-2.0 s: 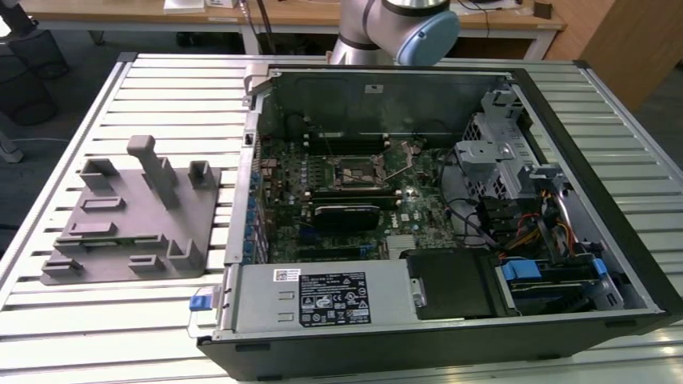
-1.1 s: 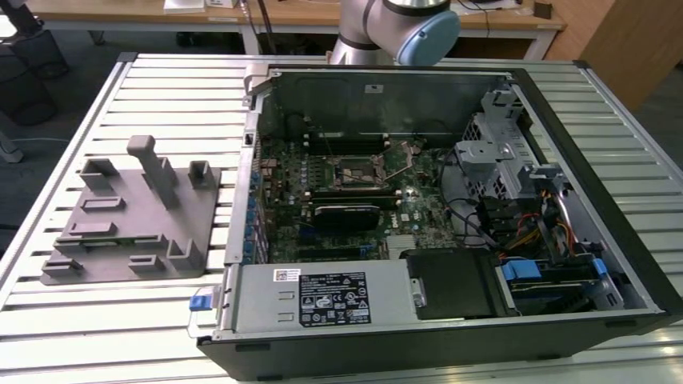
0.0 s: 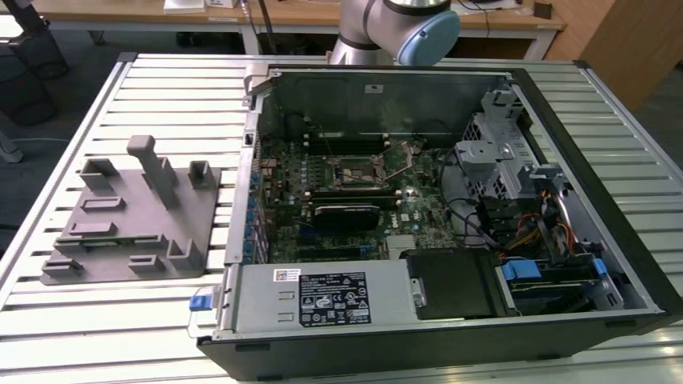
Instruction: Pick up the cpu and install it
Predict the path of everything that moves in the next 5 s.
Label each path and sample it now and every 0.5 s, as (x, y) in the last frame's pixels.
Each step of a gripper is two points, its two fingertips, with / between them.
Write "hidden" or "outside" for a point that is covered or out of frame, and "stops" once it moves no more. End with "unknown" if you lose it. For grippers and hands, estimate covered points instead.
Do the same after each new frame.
silver CPU chip: (4, 30) (6, 30) (8, 30) (11, 30) (13, 30) (16, 30) (18, 30) (21, 30) (25, 30) (32, 30) (39, 30)
gripper: (51, 51)/(4, 52) (53, 51)/(7, 52) (56, 51)/(9, 52) (59, 51)/(12, 52) (61, 51)/(15, 52) (64, 51)/(17, 52) (66, 51)/(20, 52) (69, 51)/(22, 52) (72, 51)/(25, 52) (77, 51)/(30, 51) (85, 51)/(39, 51)

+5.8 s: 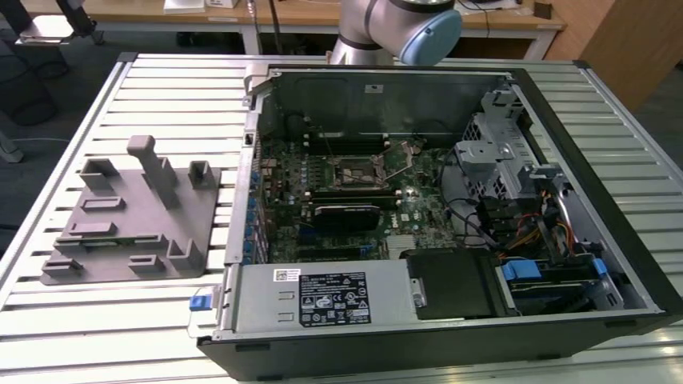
silver CPU chip: (50, 30) (55, 30) (59, 30) (64, 30) (68, 30) (73, 30) (78, 30) (84, 30) (89, 30) (94, 30) (100, 30)
gripper: (96, 50)/(50, 51) (100, 50)/(54, 51) (104, 50)/(58, 51) (108, 50)/(62, 51) (113, 50)/(67, 51) (117, 50)/(71, 51) (121, 50)/(76, 51) (127, 50)/(82, 51) (132, 50)/(87, 51) (136, 50)/(91, 51) (141, 50)/(96, 51)

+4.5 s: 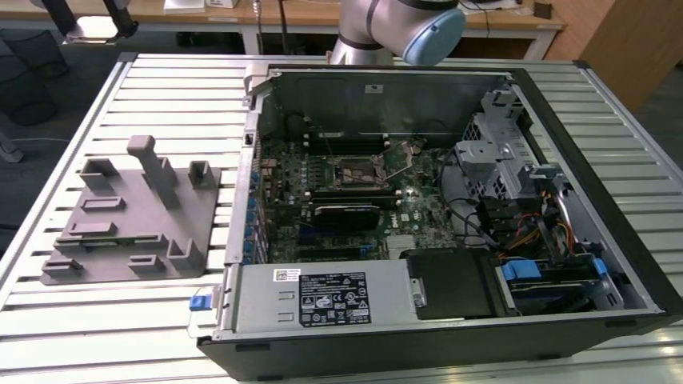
silver CPU chip: (94, 30) (100, 30) (106, 30) (112, 30) (122, 30) (139, 30) (162, 30) (183, 30) (197, 30) (208, 30) (219, 31)
gripper: (136, 50)/(91, 51) (141, 50)/(96, 51) (147, 50)/(102, 51) (152, 50)/(107, 51) (161, 50)/(116, 50) (178, 48)/(134, 49) (201, 48)/(158, 49) (220, 49)/(177, 49) (230, 49)/(187, 49) (238, 50)/(196, 50) (251, 50)/(208, 51)

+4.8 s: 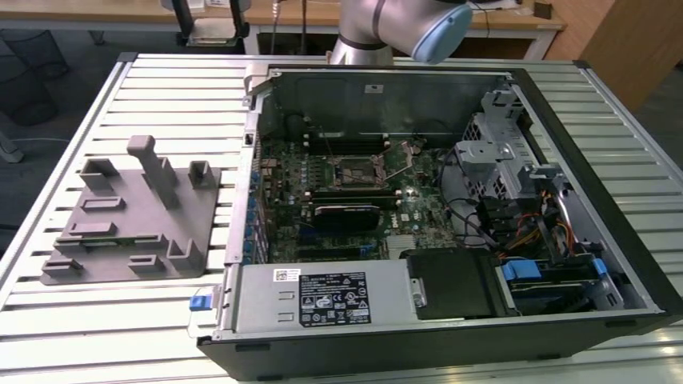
silver CPU chip: (213, 31) (227, 32) (239, 32) (259, 31) (276, 31) (293, 31) (310, 31) (328, 31) stops
gripper: (245, 50)/(203, 50) (258, 51)/(216, 51) (269, 51)/(228, 51) (283, 50)/(242, 50) (299, 47)/(259, 47) (314, 45)/(275, 46) (332, 46)/(294, 46) (346, 46)/(308, 46) stops

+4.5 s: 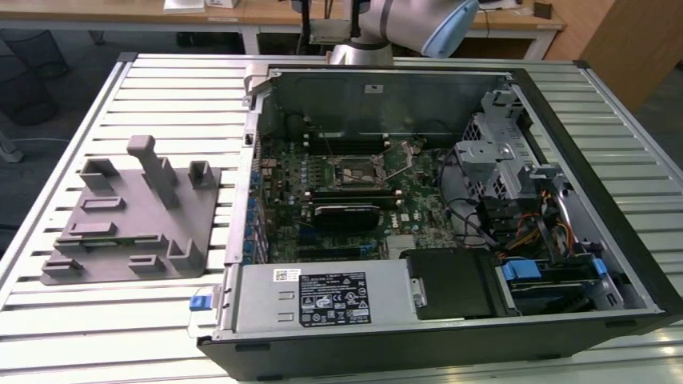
gripper: (349, 47)/(311, 47) (349, 49)/(311, 47) (348, 52)/(311, 48) (348, 54)/(311, 48) (347, 57)/(311, 49) (346, 59)/(312, 50) (345, 61)/(312, 50) stops

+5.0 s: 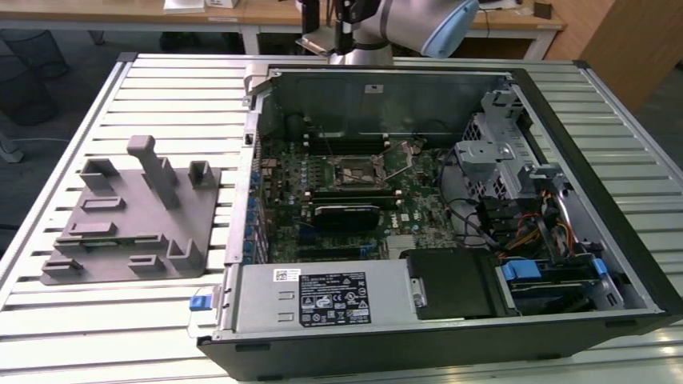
silver CPU chip: (321, 42) (321, 42) (321, 43) (320, 45) (320, 46) (319, 48) (320, 49) (321, 51) (322, 53) (323, 53) (329, 56)
gripper: (341, 64)/(314, 49) (340, 65)/(315, 49) (339, 66)/(316, 49) (337, 68)/(317, 50) (335, 69)/(318, 51) (333, 71)/(319, 52) (332, 73)/(320, 54) (330, 75)/(321, 55) (329, 77)/(322, 57) (330, 78)/(324, 58) (334, 80)/(329, 60)

